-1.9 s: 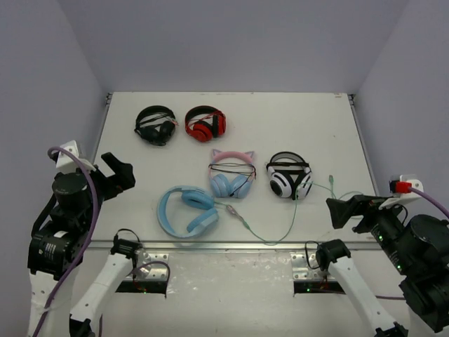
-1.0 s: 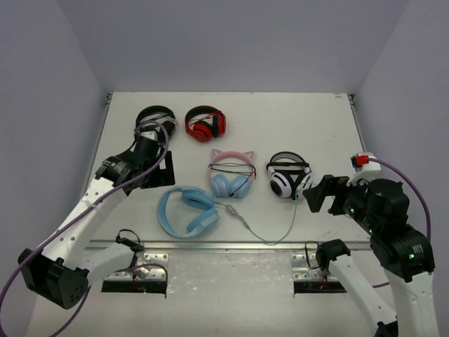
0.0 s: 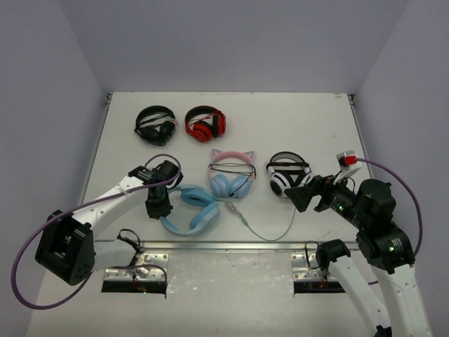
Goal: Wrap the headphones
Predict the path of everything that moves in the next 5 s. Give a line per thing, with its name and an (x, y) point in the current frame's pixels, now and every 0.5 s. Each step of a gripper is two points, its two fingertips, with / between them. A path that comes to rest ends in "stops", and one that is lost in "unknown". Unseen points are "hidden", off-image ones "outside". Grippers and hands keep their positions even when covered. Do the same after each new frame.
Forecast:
light blue headphones: (189, 210) (188, 199) (185, 177) (189, 151) (193, 139) (193, 143) (198, 161) (215, 179) (221, 188) (224, 191) (225, 191)
green headphone cable: (290, 211) (291, 207) (286, 197) (281, 195) (279, 193) (279, 193) (284, 188) (287, 193) (282, 200) (278, 203) (277, 199)
robot's left gripper: (159, 218)/(162, 217) (153, 214)/(155, 214) (152, 183)/(154, 182) (152, 147)/(155, 147) (157, 143)/(159, 143) (154, 139)/(156, 139) (160, 164)/(163, 164) (180, 169)/(183, 170) (189, 170)/(191, 171) (198, 175)/(200, 176) (198, 176)/(200, 177)
robot's right gripper: (286, 189)/(307, 183) (283, 189)/(302, 183) (262, 193)/(268, 177) (250, 214)/(250, 198) (251, 203)/(255, 184) (245, 204)/(245, 204) (281, 160)/(281, 160) (256, 163)/(256, 163) (236, 184)/(236, 184) (227, 176)/(227, 176) (232, 157)/(232, 157)

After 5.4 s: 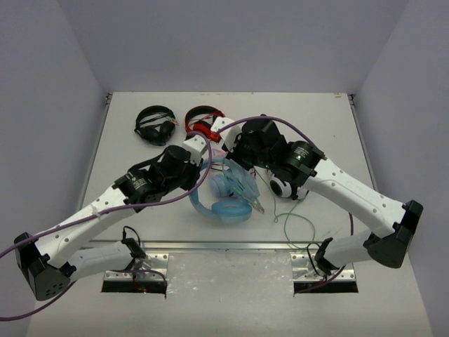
light blue headphones: (225, 190) (223, 185) (216, 169) (182, 122) (185, 80) (196, 121) (208, 166) (219, 185) (222, 187) (219, 180) (214, 158)
green headphone cable: (276, 197) (268, 193) (246, 180) (211, 147) (199, 124) (204, 150) (218, 176) (230, 181) (233, 175) (230, 169) (221, 155)
robot's left gripper: (197, 174)/(199, 175) (196, 167)/(198, 168) (188, 150)/(190, 151) (158, 121)/(160, 121) (142, 87)/(144, 85) (152, 119)/(154, 119) (179, 161)/(180, 162) (187, 167)/(189, 168) (194, 171)/(196, 172) (188, 162)/(189, 163) (178, 129)/(179, 130)
robot's right gripper: (233, 152)/(233, 152) (237, 151)/(239, 148) (223, 157)/(227, 150) (205, 168)/(206, 166) (198, 196)/(198, 196) (203, 193)/(203, 193) (223, 166)/(223, 165) (241, 138)/(242, 137) (245, 129)/(245, 129) (249, 134)/(249, 134) (230, 145)/(231, 144)

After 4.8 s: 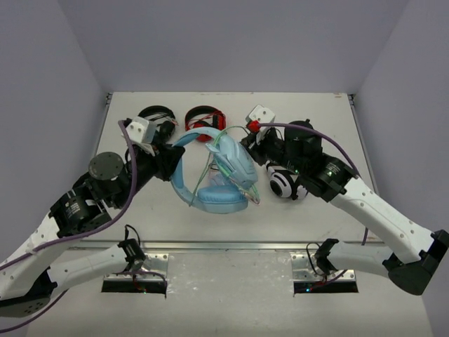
light blue headphones: (215, 170) (214, 144) (204, 128) (185, 109) (199, 108) (202, 148) (225, 174) (231, 178) (234, 181) stops
green headphone cable: (227, 164) (215, 145) (204, 131) (188, 120) (197, 129) (201, 157) (219, 175) (224, 179) (229, 181) (234, 182) (233, 177)
robot's left gripper: (181, 146)/(182, 147) (177, 118)/(179, 118) (170, 108)/(171, 109) (146, 104)/(147, 103) (149, 105)/(151, 105) (164, 141)/(166, 141) (201, 155)/(203, 156) (208, 159)/(210, 160) (213, 162)/(214, 163) (217, 161)/(218, 162) (213, 157)/(215, 158)
robot's right gripper: (240, 141)/(241, 140) (223, 146)/(223, 146) (211, 154)/(212, 153) (195, 186)/(195, 186) (192, 213)/(192, 213) (210, 180)/(210, 180) (224, 155)/(224, 155) (232, 148)/(232, 148) (240, 151)/(240, 151) (247, 148)/(247, 148) (260, 140)/(262, 137)

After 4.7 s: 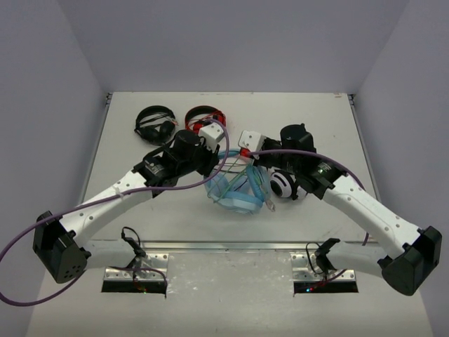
light blue headphones: (237, 183) (233, 178) (222, 158) (214, 148) (198, 146) (177, 157) (167, 172) (164, 179) stops
green headphone cable: (235, 181) (232, 174) (224, 152) (218, 141) (201, 140) (180, 153) (171, 168) (167, 174) stops
robot's left gripper: (217, 160)/(218, 161) (211, 155)/(213, 156) (206, 147)/(207, 148) (199, 128)/(200, 129) (187, 126)/(188, 127) (171, 140)/(171, 141) (170, 151)/(170, 152) (168, 160)/(168, 161) (169, 143)/(173, 158) (160, 120)/(174, 133) (102, 143)/(130, 133)
robot's right gripper: (249, 146)/(249, 146) (259, 140)/(261, 138) (259, 147)/(268, 137) (276, 155)/(293, 149) (282, 177)/(304, 166) (278, 199)/(295, 184) (277, 205)/(293, 188) (276, 206)/(291, 189) (274, 205)/(289, 189) (276, 201)/(293, 186) (297, 188)/(323, 184)

